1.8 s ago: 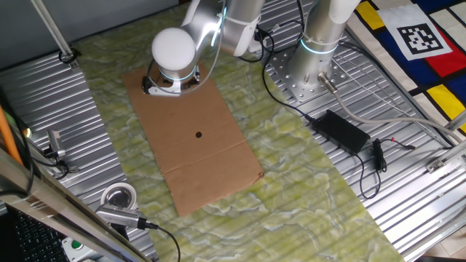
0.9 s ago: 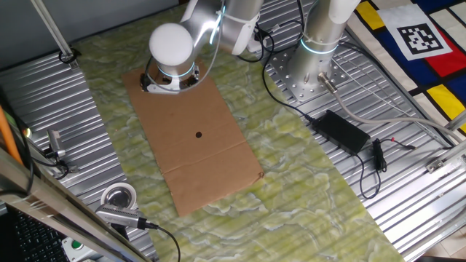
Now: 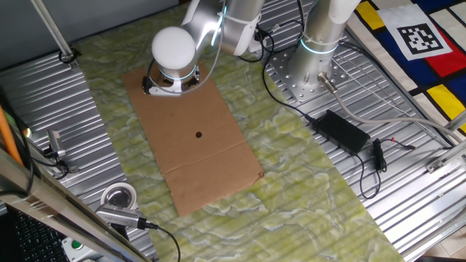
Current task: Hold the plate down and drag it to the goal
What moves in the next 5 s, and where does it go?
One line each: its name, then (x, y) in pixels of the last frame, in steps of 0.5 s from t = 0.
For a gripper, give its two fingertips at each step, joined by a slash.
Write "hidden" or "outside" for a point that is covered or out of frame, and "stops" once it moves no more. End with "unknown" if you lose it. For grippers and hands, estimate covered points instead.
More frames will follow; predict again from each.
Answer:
gripper: (188, 85)/(177, 84) (188, 84)/(177, 84) (188, 83)/(178, 83) (188, 82)/(178, 82) (188, 82)/(178, 82) (188, 81)/(178, 82) (185, 81)/(180, 82) (184, 81)/(180, 81) (180, 82)/(180, 82) (178, 82)/(178, 82) (172, 82)/(172, 82)

